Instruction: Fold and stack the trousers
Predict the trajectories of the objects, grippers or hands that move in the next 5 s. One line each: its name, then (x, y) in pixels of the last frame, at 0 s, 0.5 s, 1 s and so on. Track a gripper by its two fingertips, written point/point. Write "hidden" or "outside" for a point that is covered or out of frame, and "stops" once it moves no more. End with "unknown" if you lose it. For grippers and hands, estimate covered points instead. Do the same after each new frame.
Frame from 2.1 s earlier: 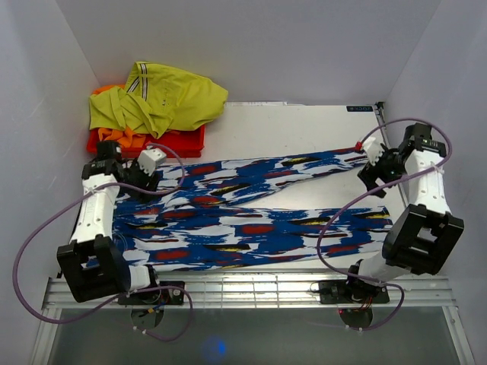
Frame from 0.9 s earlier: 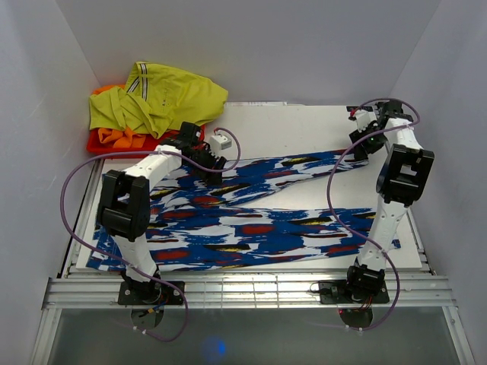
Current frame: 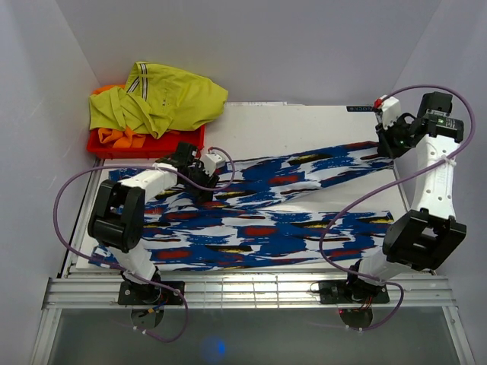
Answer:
blue patterned trousers: (232, 215) (231, 216) (231, 218) (231, 220) (232, 221) (233, 219) (238, 209) (240, 204) (242, 206) (245, 213) (245, 213)
robot's left gripper: (203, 192)/(212, 200) (203, 179)/(214, 188) (185, 191)/(196, 199) (179, 206)/(190, 215) (163, 192)/(176, 202) (141, 230)/(154, 236) (144, 217)/(156, 221) (142, 179)/(154, 186) (151, 183)/(162, 187) (153, 184)/(164, 189) (124, 150)/(139, 156)
robot's right gripper: (380, 151)/(380, 150) (359, 150)/(376, 143) (348, 173)/(363, 164) (349, 193)/(360, 186) (362, 199)/(373, 188) (357, 248)/(365, 240) (357, 238)/(366, 232) (352, 185)/(361, 176) (340, 181)/(346, 175) (354, 195)/(361, 185) (374, 177)/(383, 166)

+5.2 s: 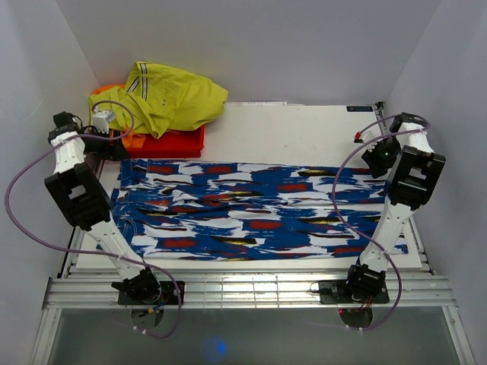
blue patterned trousers: (245, 213) (245, 213) (245, 213) (245, 213) (244, 208) (242, 205) (239, 217) (240, 228) (240, 230) (240, 234) (243, 228)
robot's left gripper: (117, 153)/(131, 156) (120, 158)/(132, 158) (122, 161)/(132, 161) (129, 162)/(130, 162) (120, 153)/(121, 153) (110, 152)/(111, 153) (91, 181)/(92, 182) (111, 229)/(112, 230) (92, 213)/(93, 214) (112, 247)/(113, 248) (118, 236)/(119, 236)
robot's right gripper: (374, 178)/(378, 172) (374, 177)/(374, 177) (374, 177)/(374, 177) (374, 177)/(374, 177) (375, 172)/(375, 172) (385, 163)/(385, 163) (398, 201)/(398, 201) (388, 247)/(388, 247) (398, 232)/(398, 232) (394, 251)/(394, 251) (395, 238)/(395, 238)

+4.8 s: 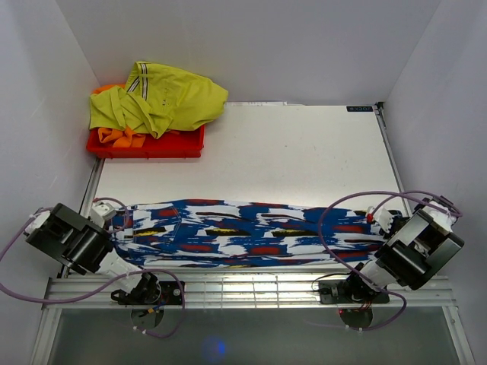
blue patterned trousers: (240, 234) (246, 215) (244, 210) (242, 213) (247, 222) stops
robot's left gripper: (114, 244)/(115, 244) (114, 206)/(114, 206) (99, 171)/(100, 172) (90, 179)/(91, 180) (113, 229)/(114, 230) (97, 219)/(109, 230) (114, 192)/(123, 204) (139, 220)/(143, 227) (140, 227)/(142, 233) (143, 242)/(144, 246) (134, 221)/(141, 231)
robot's right gripper: (394, 245)/(394, 245) (401, 213)/(401, 213) (405, 195)/(405, 195) (403, 201)/(403, 201) (402, 229)/(402, 229) (412, 234)/(420, 216) (359, 197)/(362, 186) (289, 214)/(290, 208) (278, 236)/(278, 233) (281, 250)/(281, 247) (259, 233)/(260, 228)

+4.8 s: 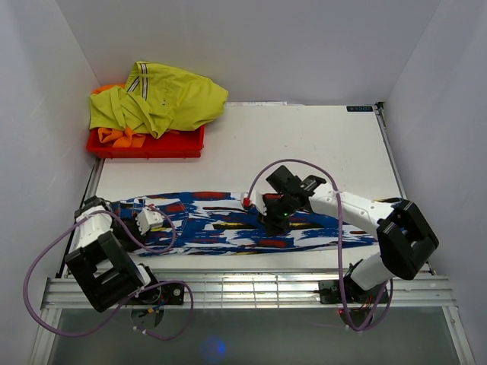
robot's left gripper: (142, 240)/(144, 247) (103, 195)/(115, 199) (109, 210)/(121, 210) (169, 211)/(177, 220) (170, 216)/(177, 221) (156, 189)/(170, 205) (174, 175)/(183, 185) (189, 195)/(190, 196) (189, 204)/(189, 204) (189, 227)/(189, 227) (186, 196)/(189, 204)
robot's right gripper: (267, 236)/(267, 231) (267, 241)/(268, 236) (267, 241)/(267, 236) (294, 213)/(301, 199) (351, 229)/(361, 219) (344, 213)/(352, 203) (287, 201)/(291, 191) (258, 186)/(262, 177) (239, 185)/(243, 177) (227, 215)/(230, 210) (229, 223)/(231, 219)

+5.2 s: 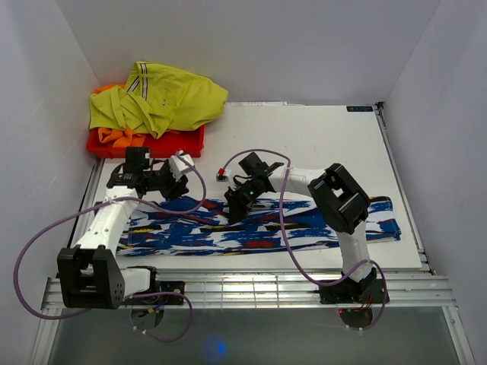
robot's left gripper: (183, 181)/(188, 191) (177, 184)/(183, 194) (183, 198)/(184, 200) (183, 196)/(183, 196) (179, 183)/(179, 183) (168, 170)/(177, 177) (156, 182)/(171, 195) (144, 216)/(159, 223) (126, 193)/(146, 202) (127, 189)/(147, 196) (126, 187)/(147, 195)
robot's right gripper: (229, 223)/(231, 219) (229, 223)/(231, 219) (230, 224)/(232, 218) (270, 217)/(272, 212) (290, 237)/(292, 234) (289, 238)/(291, 232) (295, 220)/(304, 208) (313, 214)/(324, 208) (359, 209)/(378, 205) (391, 224)/(408, 227) (392, 228)/(394, 228)

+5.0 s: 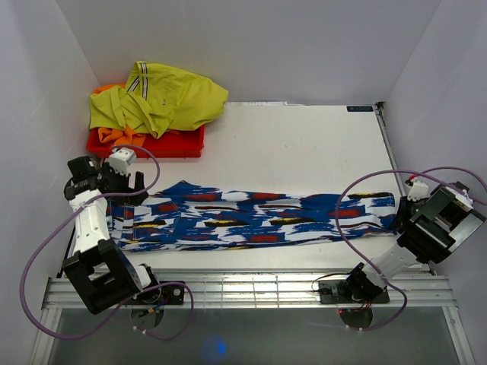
blue patterned trousers: (242, 219) (235, 218) (222, 218) (214, 218) (210, 219) (206, 219) (205, 220) (201, 221) stops
robot's left gripper: (126, 187)/(147, 194) (129, 191)/(149, 198) (132, 195)/(152, 199) (134, 198)/(154, 200) (135, 200)/(155, 202) (137, 201)/(156, 203) (155, 185)/(172, 193) (200, 202)/(212, 205) (209, 208)/(221, 209) (218, 211)/(220, 211) (219, 207)/(219, 207)
robot's right gripper: (391, 228)/(392, 228) (369, 201)/(369, 201) (292, 205)/(292, 205) (255, 212)/(255, 211) (234, 222)/(234, 221) (222, 221)/(222, 221) (225, 215)/(230, 207) (283, 193)/(296, 186) (276, 177)/(285, 173) (264, 186)/(271, 182) (267, 187)/(273, 182)

